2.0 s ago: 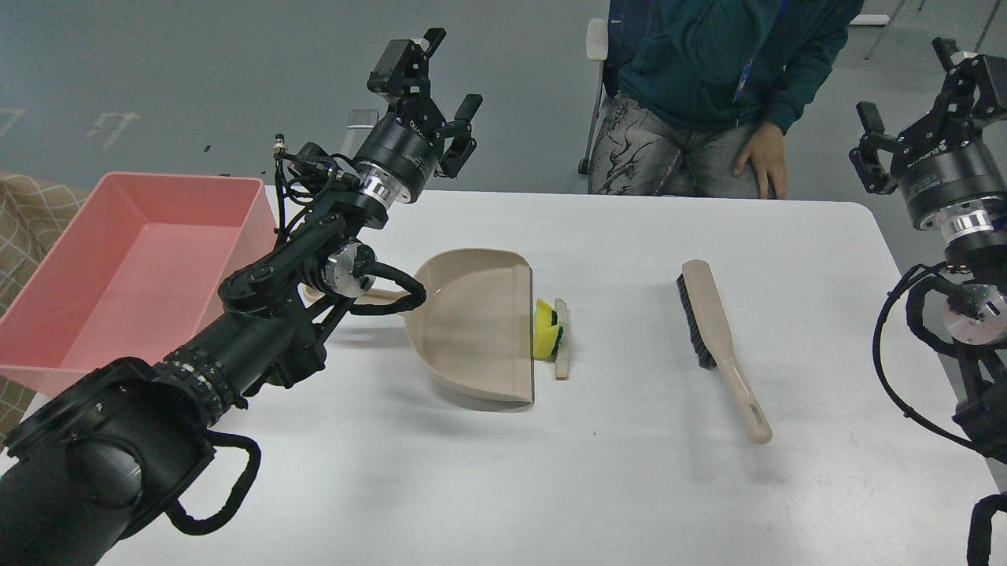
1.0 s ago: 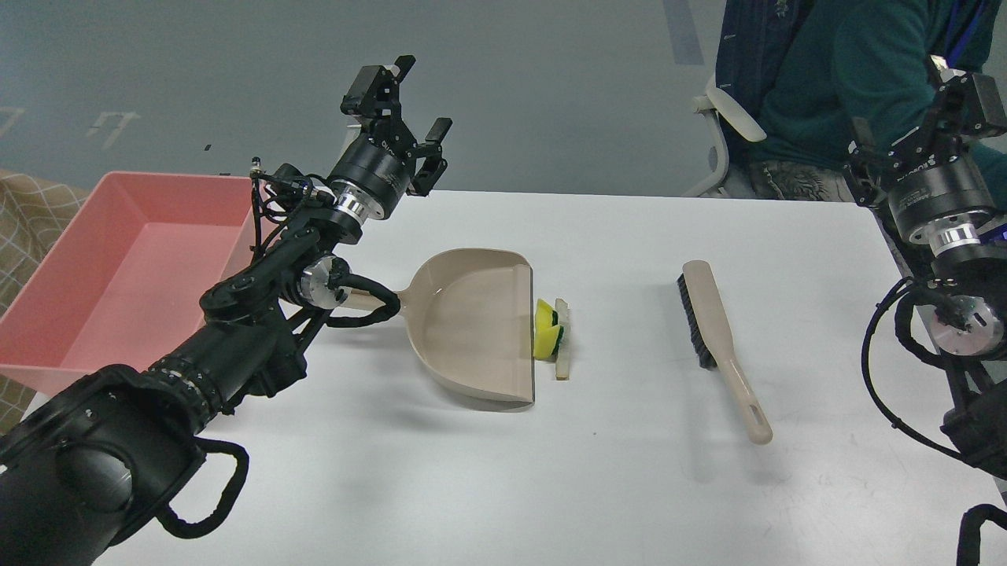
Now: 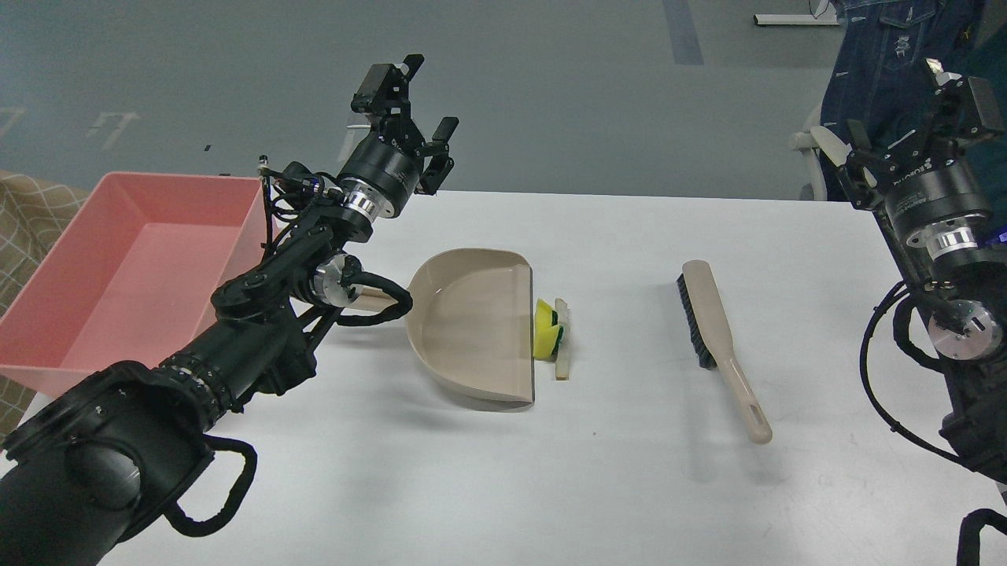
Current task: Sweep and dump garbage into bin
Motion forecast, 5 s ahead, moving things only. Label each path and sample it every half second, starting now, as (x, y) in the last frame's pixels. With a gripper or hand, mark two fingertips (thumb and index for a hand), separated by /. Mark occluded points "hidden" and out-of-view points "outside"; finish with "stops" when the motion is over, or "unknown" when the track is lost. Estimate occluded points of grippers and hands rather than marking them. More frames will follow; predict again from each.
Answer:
robot's left gripper: (418, 60)/(451, 117) (419, 57)/(454, 114) (423, 59)/(457, 116) (427, 56)/(461, 113) (437, 45)/(469, 105) (420, 36)/(457, 95) (419, 32)/(457, 92) (426, 32)/(465, 93) (404, 37)/(427, 103) (378, 145)/(373, 194) (398, 263)/(379, 299)

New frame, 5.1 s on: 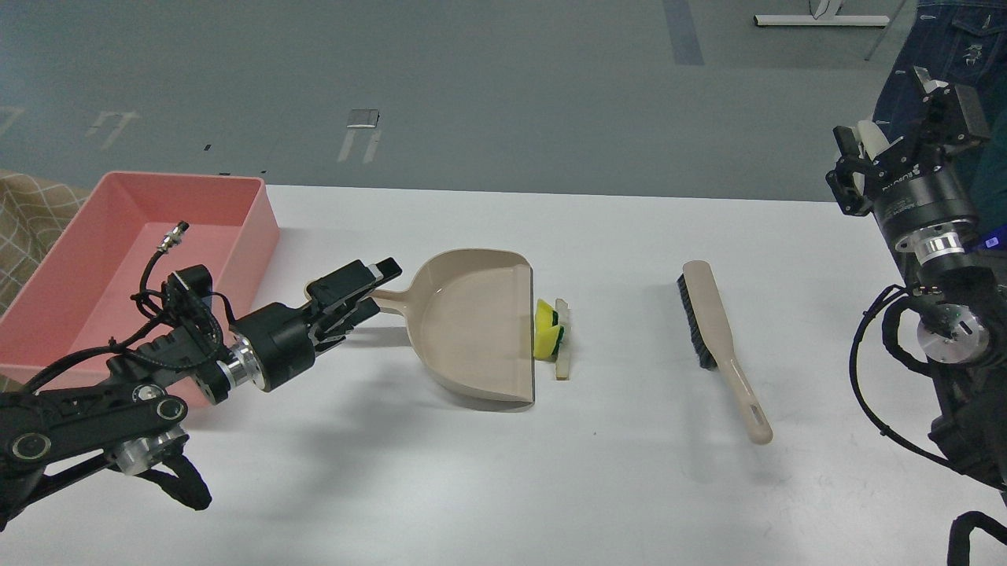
beige dustpan: (459, 321) (459, 319) (459, 317) (459, 316) (459, 315) (459, 313) (469, 309) (477, 305) stops
robot's left gripper: (394, 267)/(375, 303) (380, 282)/(363, 318) (391, 266)/(375, 303) (379, 264)/(361, 299) (372, 268)/(370, 272) (372, 259)/(372, 259) (378, 252)/(378, 252) (393, 248)/(393, 248) (394, 248)/(394, 248) (401, 245)/(401, 245) (401, 242)/(401, 242)
robot's right gripper: (917, 70)/(845, 124) (921, 70)/(849, 124) (922, 68)/(850, 123) (922, 69)/(850, 124) (921, 68)/(849, 122) (922, 64)/(849, 119) (919, 71)/(878, 136) (876, 171)/(891, 215) (829, 329)/(871, 348) (802, 385)/(848, 402) (756, 357)/(799, 372)

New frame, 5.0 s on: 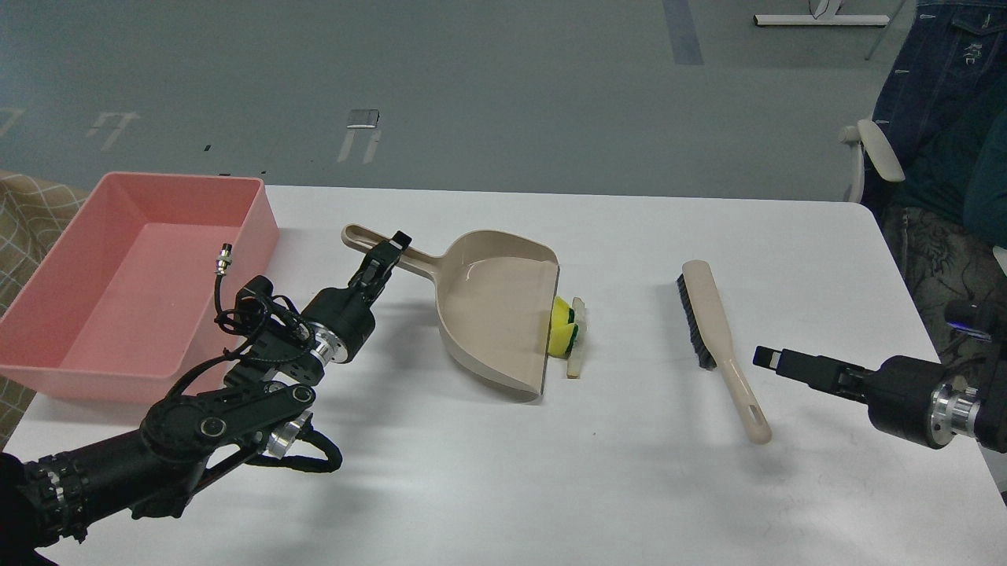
beige dustpan: (485, 302) (488, 297) (489, 296) (485, 298) (480, 299) (481, 299) (471, 308) (470, 309) (471, 310) (470, 305) (455, 247)
beige hand brush: (717, 341) (717, 341) (717, 341) (717, 341) (716, 341) (699, 344) (682, 349) (595, 338) (518, 324) (514, 296) (614, 240)
yellow sponge: (560, 327) (566, 325) (573, 326) (578, 327) (579, 327) (579, 327) (579, 327) (529, 331) (468, 337) (469, 333) (451, 274)
triangular bread slice: (577, 338) (581, 336) (594, 337) (601, 338) (601, 338) (601, 338) (601, 338) (557, 341) (502, 344) (504, 339) (490, 275)
robot's left gripper: (401, 242)/(401, 242) (404, 238)/(404, 238) (405, 237)/(405, 237) (399, 240)/(399, 240) (397, 240)/(397, 240) (398, 240)/(398, 240) (384, 256)/(384, 256) (383, 255)/(383, 255) (385, 259)/(385, 259) (386, 261)/(386, 261) (388, 241)/(388, 241)
robot's right gripper: (756, 358)/(798, 372) (724, 376)/(752, 386) (721, 390)/(745, 398) (720, 392)/(743, 399) (713, 390)/(726, 394) (719, 395)/(719, 395) (702, 399)/(702, 399) (615, 388)/(615, 388) (541, 383)/(541, 383) (531, 349)/(531, 349) (630, 235)/(630, 235)

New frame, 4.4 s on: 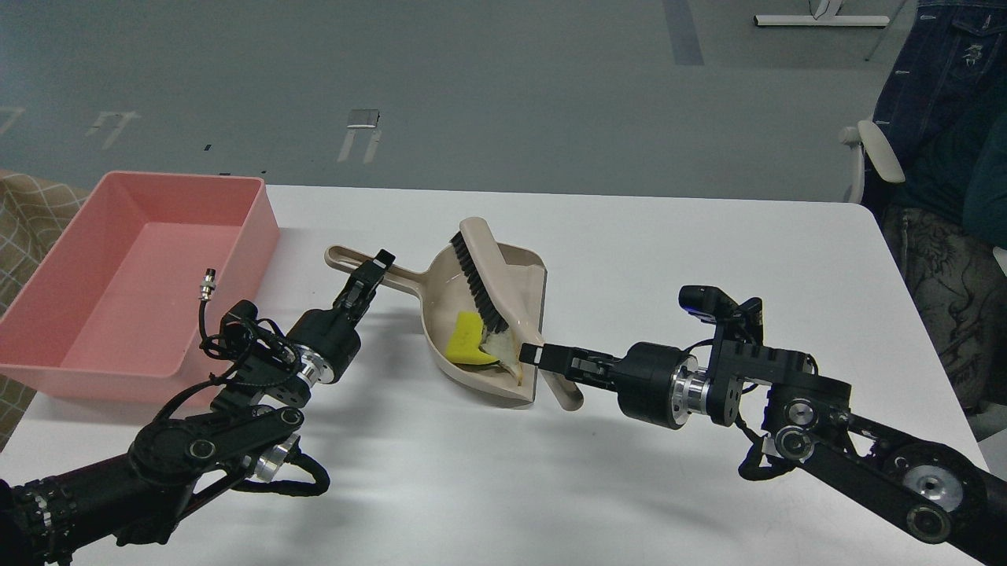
beige dustpan: (472, 311) (457, 253) (441, 194) (405, 130) (328, 100) (251, 71) (198, 62) (153, 76) (108, 89) (91, 116) (82, 139)
beige hand brush: (503, 302) (603, 246) (703, 189) (777, 152) (773, 151) (769, 150) (769, 145) (773, 140) stops
yellow sponge: (470, 340) (453, 280) (435, 220) (396, 156) (319, 124) (242, 92) (189, 83) (145, 100) (101, 117) (81, 148) (69, 173)
triangular bread slice: (505, 346) (491, 282) (478, 217) (443, 148) (367, 116) (291, 84) (239, 75) (196, 91) (153, 106) (139, 140) (127, 166)
hand on the left: outside outside outside outside outside outside outside outside (837, 167)/(826, 178) (852, 172)/(843, 184) (864, 176)/(854, 189)
robot's left gripper: (387, 262)/(387, 262) (386, 243)/(386, 243) (373, 202)/(373, 202) (296, 130)/(296, 130) (157, 68)/(157, 68) (79, 61)/(79, 61) (57, 69)/(57, 69) outside outside outside outside
robot's right gripper: (528, 357)/(528, 357) (616, 249)/(616, 249) (748, 176)/(748, 176) (774, 200)/(774, 200) (767, 202)/(767, 202) (764, 203)/(764, 203) (766, 195)/(766, 195) (766, 201)/(766, 201) (778, 182)/(778, 182) stops

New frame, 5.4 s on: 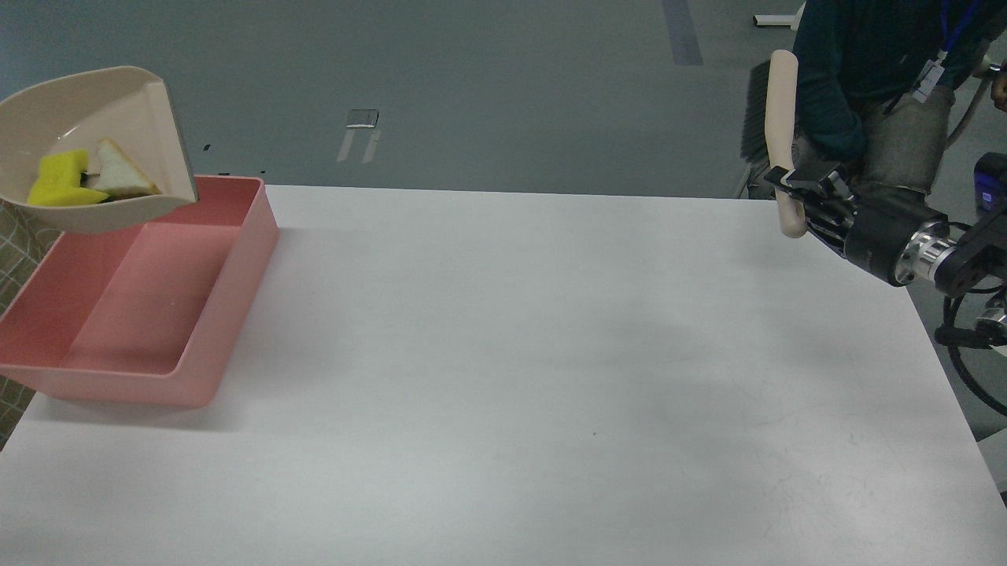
beige dustpan: (79, 152) (79, 158) (74, 165) (51, 181) (22, 181) (34, 139) (113, 38) (361, 115) (437, 219) (460, 277) (468, 304)
beige hand brush: (776, 134) (778, 130) (777, 126) (766, 127) (764, 125) (764, 122) (768, 121) (779, 126) (783, 136) (779, 150) (779, 155)
yellow sponge: (65, 182) (65, 186) (62, 194) (47, 215) (33, 219) (115, 262) (182, 302) (182, 302) hidden (182, 302) (182, 302)
triangular bread slice: (123, 173) (121, 179) (116, 189) (99, 212) (78, 229) (137, 273) (178, 291) (178, 291) hidden (178, 291) (178, 291)
hand on the left: outside outside (832, 140)/(817, 151) outside outside (750, 167)/(739, 176) (746, 184)/(736, 195) (745, 187)/(736, 200) (771, 186)/(762, 199) (812, 168)/(805, 183) (890, 64)/(894, 79)
hand on the right: (993, 94)/(1001, 107) (974, 80)/(982, 92) (950, 70)/(956, 81) (907, 75)/(914, 88) (883, 88)/(892, 101) (859, 103)/(868, 116) (830, 126)/(844, 138) (819, 127)/(833, 140) (839, 128)/(852, 139) (852, 115)/(859, 125) (842, 115)/(851, 124)
robot's left gripper: outside outside outside outside outside outside outside (233, 60)/(233, 60) (332, 188)/(332, 188) (377, 234)/(377, 234) (380, 260)/(380, 260)
robot's right gripper: (773, 182)/(773, 182) (775, 178)/(775, 178) (774, 176)/(774, 176) (765, 176)/(765, 176) (761, 174)/(761, 174) (761, 171)/(761, 171) (766, 171)/(766, 171) (777, 174)/(777, 174) (782, 183)/(782, 183) (777, 196)/(777, 196) (776, 203)/(776, 203)

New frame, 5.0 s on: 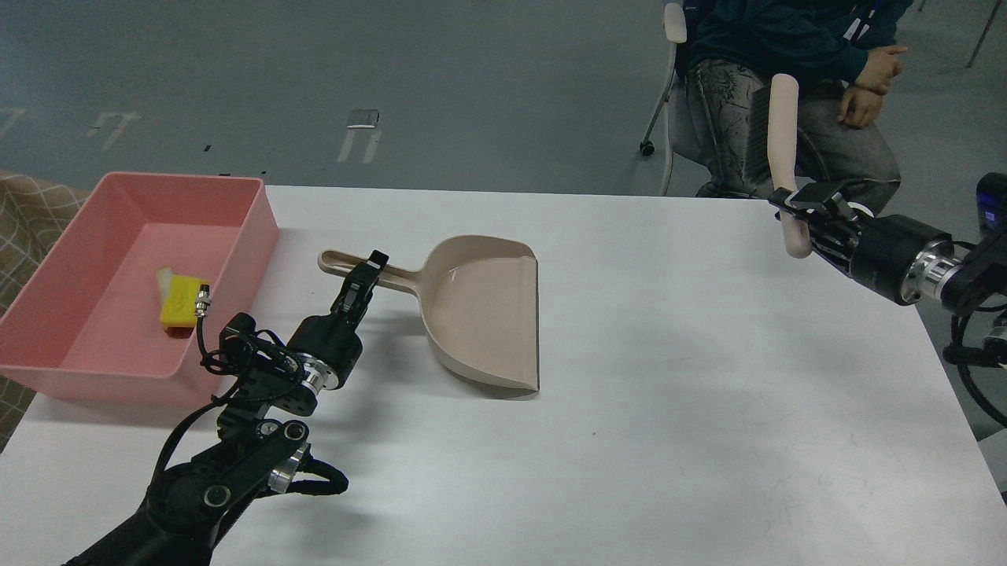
beige hand brush: (779, 156) (778, 156) (775, 179) (772, 227) (747, 267) (731, 282) (723, 299) (716, 315) (721, 329) (719, 340) (719, 341)
hand on the left: (898, 52)/(903, 68) (887, 58)/(893, 76) (885, 60)/(892, 79) (888, 64)/(896, 83) (853, 116)/(858, 133) (810, 152)/(810, 168) (778, 170)/(772, 184) (752, 183)/(741, 196) (776, 163)/(771, 178) (787, 152)/(784, 167) (793, 147)/(788, 164)
hand on the right: (840, 115)/(850, 124) (840, 117)/(851, 125) (840, 118)/(851, 126) (843, 118)/(853, 126) (852, 97)/(861, 108) (854, 86)/(864, 95) (833, 108)/(844, 118) (817, 125)/(828, 136) (834, 109)/(843, 119) (836, 103)/(848, 111) (827, 105)/(839, 114)
robot's left gripper: (381, 262)/(381, 262) (387, 258)/(375, 294) (388, 289)/(377, 327) (376, 304)/(366, 342) (359, 265)/(357, 305) (332, 242)/(336, 286) (299, 223)/(311, 270) (278, 202)/(295, 251) (276, 173)/(296, 224) (275, 164)/(296, 215) (263, 78)/(289, 136)
robot's right gripper: (776, 203)/(776, 203) (776, 203)/(776, 203) (775, 209)/(775, 209) (787, 275)/(787, 275) (766, 315)/(767, 315) (752, 330)/(752, 330) (749, 347)/(750, 348) (736, 362)/(737, 363) (742, 372)/(757, 380) (744, 364)/(785, 383) (856, 212)/(892, 245)

